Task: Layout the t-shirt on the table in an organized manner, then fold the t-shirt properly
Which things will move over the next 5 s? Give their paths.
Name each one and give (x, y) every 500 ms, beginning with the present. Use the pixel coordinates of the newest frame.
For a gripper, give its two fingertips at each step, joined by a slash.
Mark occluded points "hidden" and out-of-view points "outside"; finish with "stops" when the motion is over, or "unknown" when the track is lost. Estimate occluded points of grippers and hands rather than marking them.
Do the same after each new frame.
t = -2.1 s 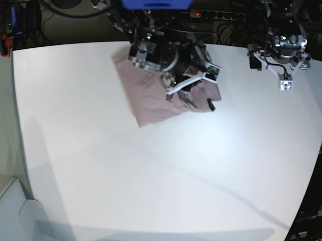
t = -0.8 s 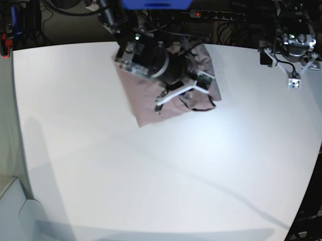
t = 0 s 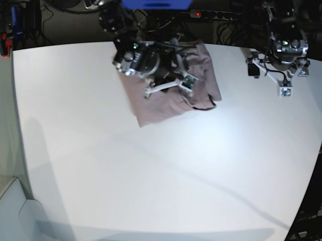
mauve t-shirt: (167, 81) (167, 80) (167, 79) (167, 79) (164, 81) (164, 81) (163, 81) (159, 81) (161, 88) (163, 106) (143, 116)
robot's left gripper: (286, 76)/(256, 75) (284, 77)/(255, 76) (279, 81)/(249, 81) (239, 87)/(215, 90) (203, 70)/(184, 76) (223, 74)/(202, 80) (209, 78)/(189, 85) (185, 86)/(167, 90) (177, 85)/(174, 85) (185, 117)/(182, 115) (154, 142)/(153, 139)
robot's right gripper: (185, 70)/(178, 82) (183, 53)/(177, 65) (184, 66)/(177, 80) (139, 101)/(125, 114) (137, 103)/(123, 115) (137, 103)/(123, 116) (138, 102)/(124, 114) (136, 100)/(122, 113) (115, 106)/(100, 116) (71, 102)/(55, 108) (44, 84)/(28, 87)

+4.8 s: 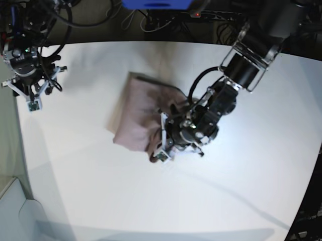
mauve t-shirt: (153, 116) (127, 116) (121, 109) (118, 105) (122, 104) (122, 106) (122, 109) (123, 110) (124, 110) (132, 111) (133, 112)
robot's left gripper: (170, 136)/(167, 134) (131, 139)/(130, 136) (117, 119)/(118, 115) (118, 119)/(120, 116) (118, 134)/(125, 118) (113, 142)/(121, 125) (114, 154)/(121, 131) (148, 204)/(138, 179) (270, 143)/(250, 128) (305, 94)/(283, 84) (302, 78)/(280, 70)
robot's right gripper: (49, 92)/(33, 95) (39, 77)/(24, 79) (40, 70)/(25, 72) (41, 71)/(25, 73) (41, 70)/(25, 73) (41, 70)/(25, 72) (41, 71)/(25, 73) (43, 81)/(27, 83) (69, 92)/(54, 96) (103, 86)/(88, 93) (79, 83)/(64, 87)

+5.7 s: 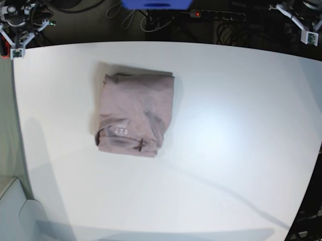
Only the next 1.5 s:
robot's left gripper: (291, 31)/(284, 30) outside outside outside
robot's right gripper: (28, 38)/(26, 38) (35, 1)/(35, 1) outside outside

